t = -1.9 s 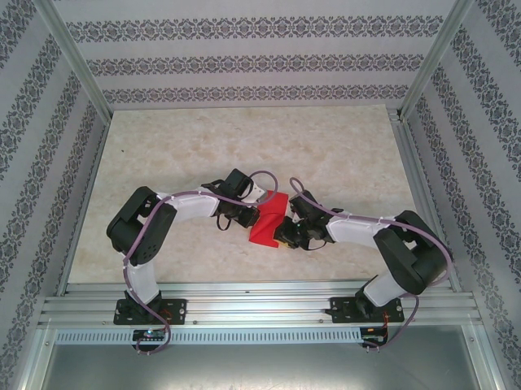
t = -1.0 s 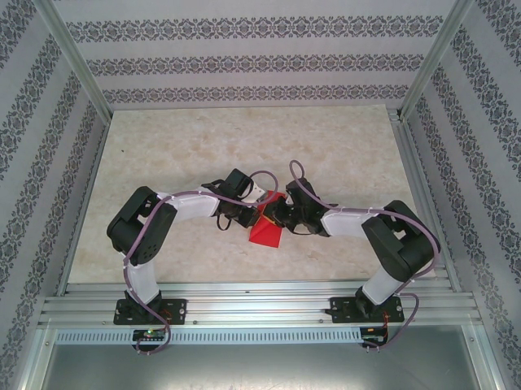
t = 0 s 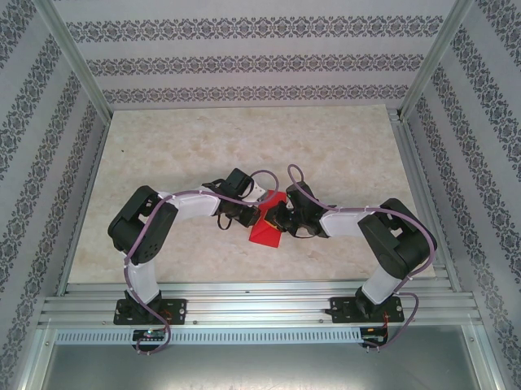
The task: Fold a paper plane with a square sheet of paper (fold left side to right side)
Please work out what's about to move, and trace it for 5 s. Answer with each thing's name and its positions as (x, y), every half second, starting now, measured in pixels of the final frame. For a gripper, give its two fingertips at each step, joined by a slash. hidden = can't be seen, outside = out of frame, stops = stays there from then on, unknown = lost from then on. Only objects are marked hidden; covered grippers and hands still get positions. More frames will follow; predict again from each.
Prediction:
robot's left gripper: (256, 219)/(256, 219) (256, 219)/(257, 219) (257, 218)/(257, 219) (257, 218)/(257, 219) (248, 207)/(251, 209) (259, 234)/(262, 235) stops
robot's right gripper: (265, 220)/(267, 222) (266, 222)/(268, 224) (267, 224)/(269, 225) (268, 224)/(270, 226) (268, 225)/(270, 226) (268, 225)/(270, 226) (268, 225)/(270, 226) (273, 223)/(275, 225) (266, 229)/(267, 229) (262, 230)/(262, 230) (278, 226)/(279, 226)

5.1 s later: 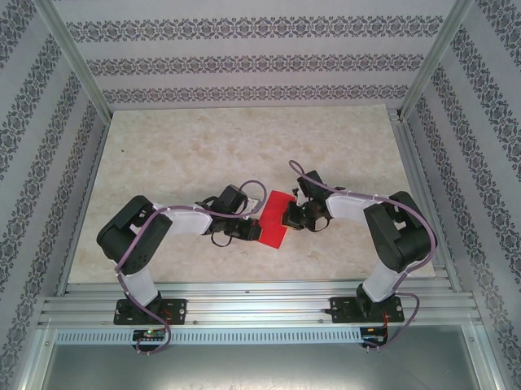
robot's left gripper: (259, 236)/(260, 236) (260, 236)/(260, 236) (259, 236)/(260, 236) (251, 239)/(252, 239) (245, 239)/(246, 239) (259, 234)/(259, 234) (260, 236)/(260, 236) (259, 235)/(259, 236) (258, 235)/(258, 235) (249, 229)/(257, 230) (245, 217)/(257, 215)
robot's right gripper: (283, 225)/(284, 225) (288, 220)/(289, 221) (273, 229)/(274, 230) (274, 230)/(275, 230) (275, 228)/(276, 229) (275, 228)/(276, 229) (268, 232)/(269, 232) (265, 232)/(266, 233) (280, 223)/(281, 223) (290, 212)/(298, 216) (277, 219)/(286, 226)

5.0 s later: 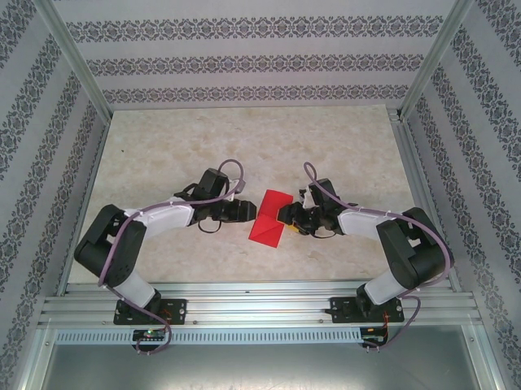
red paper sheet: (271, 219) (271, 219) (271, 219) (271, 219) (274, 214) (272, 188) (259, 157) (254, 169) (251, 202) (251, 209) (251, 209)
robot's left gripper: (245, 216)/(256, 215) (258, 218)/(263, 216) (261, 215)/(261, 215) (259, 215)/(259, 214) (253, 215)/(259, 214) (230, 182)/(242, 176) (242, 180)/(246, 175) (241, 181)/(242, 181) (242, 202)/(243, 202) (246, 213)/(249, 215) (249, 203)/(265, 207)
robot's right gripper: (277, 219)/(286, 226) (279, 220)/(288, 226) (279, 218)/(287, 225) (276, 217)/(283, 224) (273, 217)/(273, 217) (280, 182)/(280, 182) (259, 163)/(259, 163) (266, 161)/(267, 163) (331, 180)/(343, 186) (342, 207)/(354, 214) (323, 205)/(333, 212)

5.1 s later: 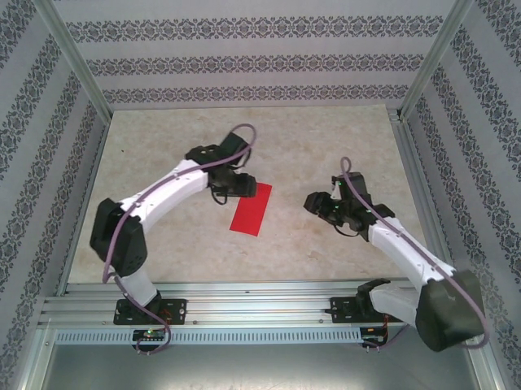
robot's left gripper: (235, 194)/(252, 194) (219, 209)/(234, 202) (224, 211)/(240, 204) (232, 210)/(245, 203) (241, 208)/(250, 203) (242, 205)/(250, 201) stops
robot's right gripper: (306, 204)/(316, 210) (256, 186)/(266, 191) (256, 188)/(266, 193) (258, 189)/(267, 193) (257, 189)/(267, 193) (259, 188)/(269, 192) (259, 188)/(268, 192) (263, 193)/(277, 194) (243, 241)/(261, 226) (241, 233)/(252, 223) (252, 224)/(253, 224)

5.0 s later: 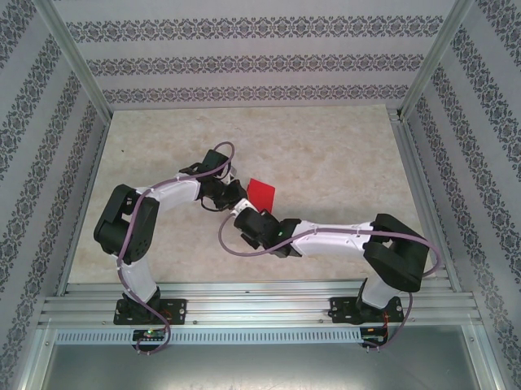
robot's left gripper: (245, 204)/(248, 203) (242, 191)/(251, 187) (265, 196)/(269, 194) (267, 199)/(271, 198) stops
robot's right gripper: (252, 224)/(252, 224) (259, 230)/(259, 230) (259, 230)/(259, 230) (267, 223)/(267, 223) (272, 222)/(272, 222) (273, 219)/(273, 219) stops

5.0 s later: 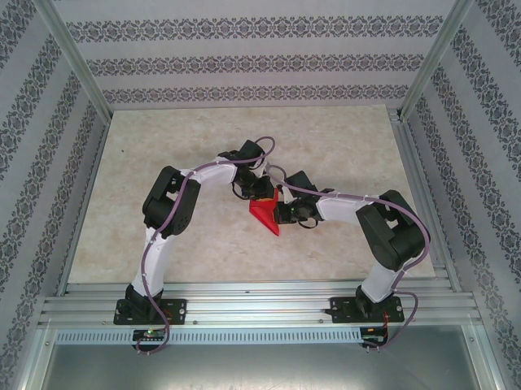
robot's left gripper: (269, 200)/(272, 199) (269, 200)/(272, 199) (269, 200)/(272, 199) (269, 200)/(272, 199) (269, 200)/(272, 199) (269, 200)/(272, 199) (266, 199)/(272, 197) (253, 187)/(259, 185) (264, 207)/(269, 205) (259, 215)/(264, 213) (258, 217)/(263, 215)

